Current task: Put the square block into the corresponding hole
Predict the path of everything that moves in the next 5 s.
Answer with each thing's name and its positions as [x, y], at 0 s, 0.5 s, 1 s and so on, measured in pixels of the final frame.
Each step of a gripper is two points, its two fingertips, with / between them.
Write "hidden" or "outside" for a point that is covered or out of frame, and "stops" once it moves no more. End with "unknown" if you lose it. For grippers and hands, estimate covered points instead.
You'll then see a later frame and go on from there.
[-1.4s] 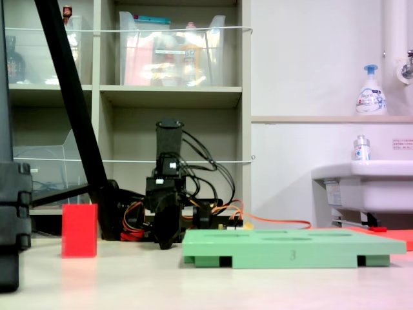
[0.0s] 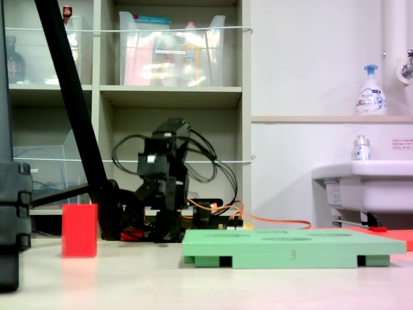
red square block: [79, 231] [79, 231] [79, 231] [79, 231] [87, 229] [94, 213] [164, 163] [252, 176] [276, 201] [277, 207] [272, 213]
black robot gripper: [128, 220]/[160, 236] [107, 182]/[147, 190] [63, 174]/[125, 198] [34, 200]/[117, 227] [59, 217]/[115, 229] [75, 209]/[117, 213] [145, 160]/[184, 164] [233, 178]/[270, 176] [258, 202]/[294, 201] [259, 207]/[295, 208] [254, 211]/[290, 214]

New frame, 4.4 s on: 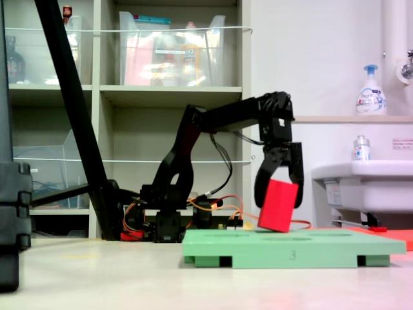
red square block: [278, 206] [270, 211] [276, 221] [274, 224] [272, 226] stops
black robot gripper: [261, 207]/[296, 207] [253, 209]/[288, 212] [259, 219]/[294, 223] [249, 204]/[296, 217] [238, 188]/[297, 212] [234, 183]/[299, 213] [215, 127]/[271, 154] [154, 108]/[185, 140] [150, 209]/[158, 219] [162, 246]/[166, 246] [163, 248]/[167, 248]

